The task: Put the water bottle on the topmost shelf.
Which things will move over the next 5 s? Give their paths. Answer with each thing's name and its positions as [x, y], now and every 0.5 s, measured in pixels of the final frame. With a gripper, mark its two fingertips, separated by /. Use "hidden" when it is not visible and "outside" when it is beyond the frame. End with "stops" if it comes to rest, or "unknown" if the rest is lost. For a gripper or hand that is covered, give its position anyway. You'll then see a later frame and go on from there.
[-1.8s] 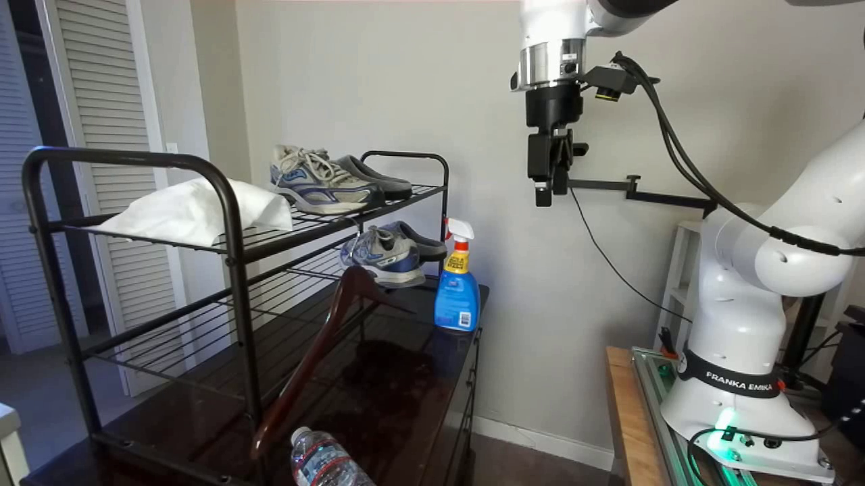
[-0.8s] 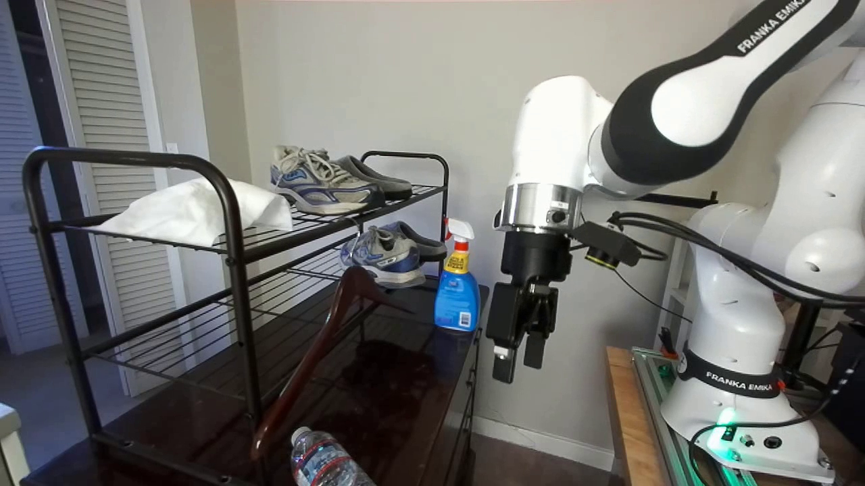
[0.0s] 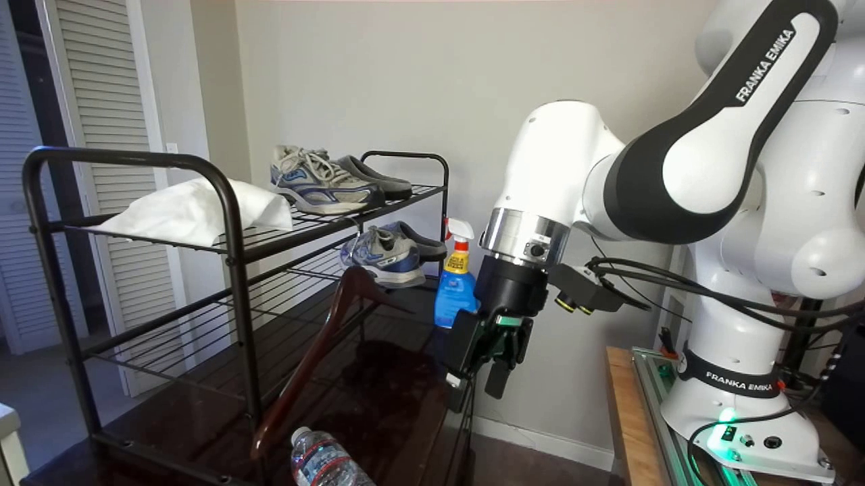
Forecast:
clear plastic water bottle: [337, 479] [337, 479] [337, 479] [337, 479] [337, 479] [327, 481] [360, 472] [429, 453] [464, 434] [455, 412] [438, 366]
gripper: [492, 395]/[454, 407] [441, 460]/[392, 474] outside outside outside outside outside [454, 465]/[431, 470] [475, 444]/[452, 444] [465, 423]/[441, 423] [444, 383]/[419, 383]

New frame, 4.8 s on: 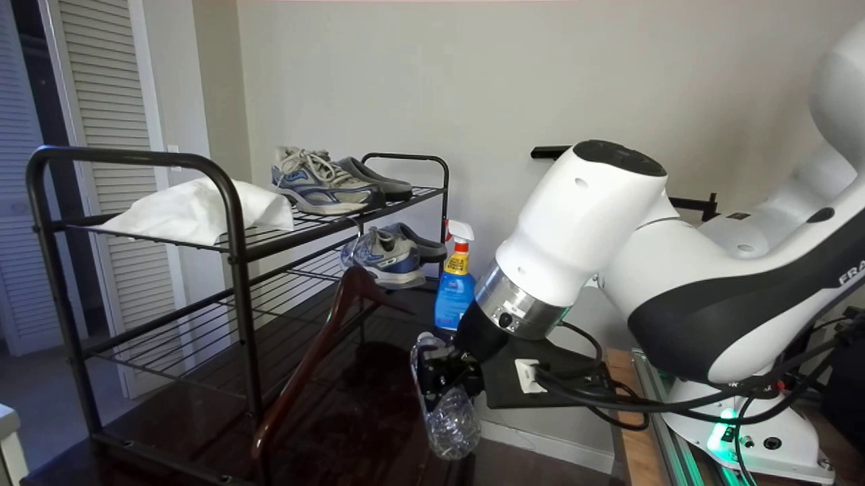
clear plastic water bottle: [445, 398] [427, 317] [409, 236] [414, 154] [395, 138] [347, 77] [341, 24] [350, 23] [358, 28] [362, 59] [361, 100]
gripper: [453, 404]/[429, 405] [427, 336]/[402, 335] [419, 235]/[393, 229] [424, 161]/[398, 152] [406, 152]/[381, 143] [355, 81]/[331, 71] [353, 16]/[330, 9] [356, 12]/[334, 6] [366, 24]/[346, 22] [372, 62]/[355, 67] [369, 105]/[355, 112]

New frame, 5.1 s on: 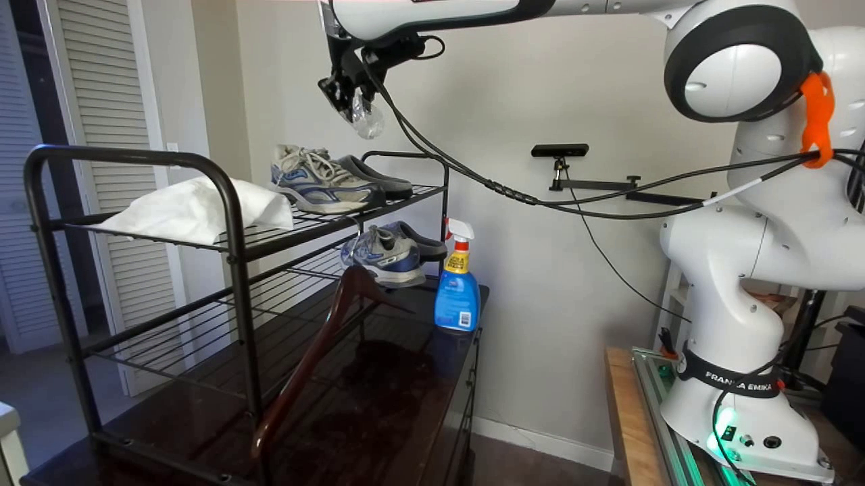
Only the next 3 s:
clear plastic water bottle: [361, 111] [349, 122] [333, 142] [330, 159] [328, 172] stops
gripper: [367, 109]/[352, 116] [353, 116]/[339, 123] [343, 141]/[330, 147] [347, 159]/[335, 165] [351, 153]/[327, 164] [344, 118]/[310, 125] [343, 115]/[307, 122]

